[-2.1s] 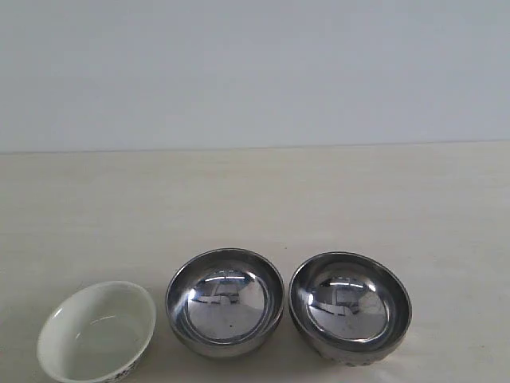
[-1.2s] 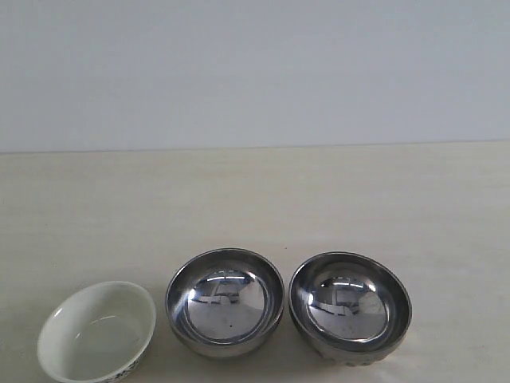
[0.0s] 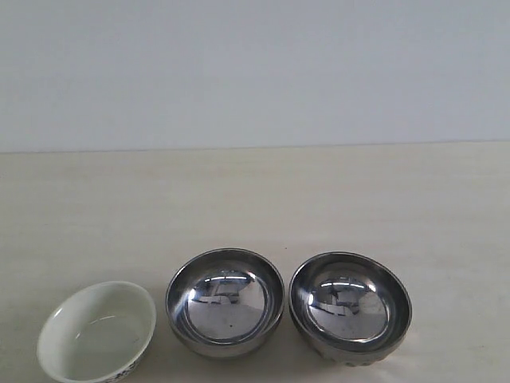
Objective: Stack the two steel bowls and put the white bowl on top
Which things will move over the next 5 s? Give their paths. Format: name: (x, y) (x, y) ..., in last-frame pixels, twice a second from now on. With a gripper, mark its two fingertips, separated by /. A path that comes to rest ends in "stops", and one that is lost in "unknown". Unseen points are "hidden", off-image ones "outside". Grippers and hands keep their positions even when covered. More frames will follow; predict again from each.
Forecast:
smooth steel bowl: (225, 302) (225, 302) (225, 302) (225, 302) (218, 280) (206, 243) (212, 214) (230, 213) (226, 231) (224, 241) (225, 240)
robot's right gripper: outside (308, 135)/(328, 125) (238, 233)/(260, 210) (238, 257)/(258, 235) (243, 285)/(257, 271) (242, 247)/(242, 247) (260, 174)/(260, 173) (262, 207)/(263, 207) (252, 227)/(253, 227) (259, 228)/(259, 228) (242, 229)/(267, 224)

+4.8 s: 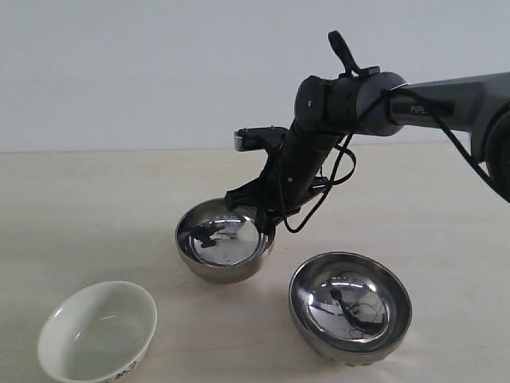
steel bowl with dimpled base: (350, 308) (350, 308) (350, 308) (350, 308) (350, 308) (350, 308) (346, 305) (342, 294) (338, 271) (335, 249) (289, 202)
robot's right gripper: (258, 231)/(260, 231) (254, 189)/(278, 185) (330, 230)/(358, 220) (363, 229)/(395, 220) (393, 258)/(425, 252) (377, 299)/(405, 293) (382, 309)/(387, 308) (385, 301)/(387, 301) (389, 280)/(391, 280) (376, 256)/(377, 256) (335, 182)/(337, 182)

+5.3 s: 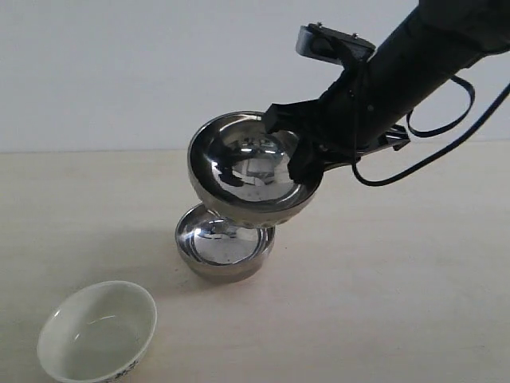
smooth steel bowl: (225, 240) (225, 240) (225, 240) (225, 240) (227, 240) (231, 241) (234, 241) stops
steel bowl with dimpled base: (255, 170) (224, 187) (224, 200) (223, 214) (225, 219) (227, 223) (230, 227) (233, 230) stops
robot's right gripper: (293, 174)/(295, 174) (260, 190)/(262, 190) (252, 211)/(254, 211) (256, 217)/(258, 217) (258, 217)/(260, 217) (241, 227)/(273, 227) (243, 222)/(271, 221) (248, 226)/(276, 224) (266, 219)/(299, 212) (255, 191)/(278, 184) (158, 234)/(191, 208)

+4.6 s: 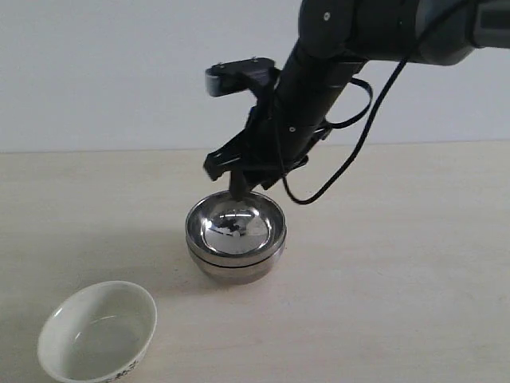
white ceramic bowl: (97, 333) (97, 333) (97, 333) (97, 334) (130, 290) (171, 235) (212, 180) (223, 185) (225, 205) (232, 220) (233, 225)
robot's right gripper: (231, 199)/(257, 188) (137, 240)/(172, 212) (112, 315)/(144, 282) (121, 328)/(149, 296) (135, 298)/(136, 297) (176, 180)/(176, 180) (254, 151)/(254, 151) (251, 193)/(251, 193) (255, 194)/(255, 194) (265, 203)/(265, 203) (247, 199)/(269, 200)

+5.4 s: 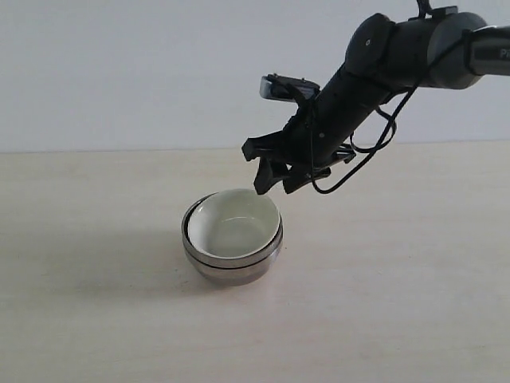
robot's right gripper: (254, 192)/(281, 191) (270, 202)/(270, 202) (267, 205)/(267, 205) (267, 205)/(267, 205) (278, 142)/(278, 142) (366, 197)/(366, 197) (438, 263)/(438, 263) (446, 259)/(447, 259) (481, 235)/(481, 235) outside outside

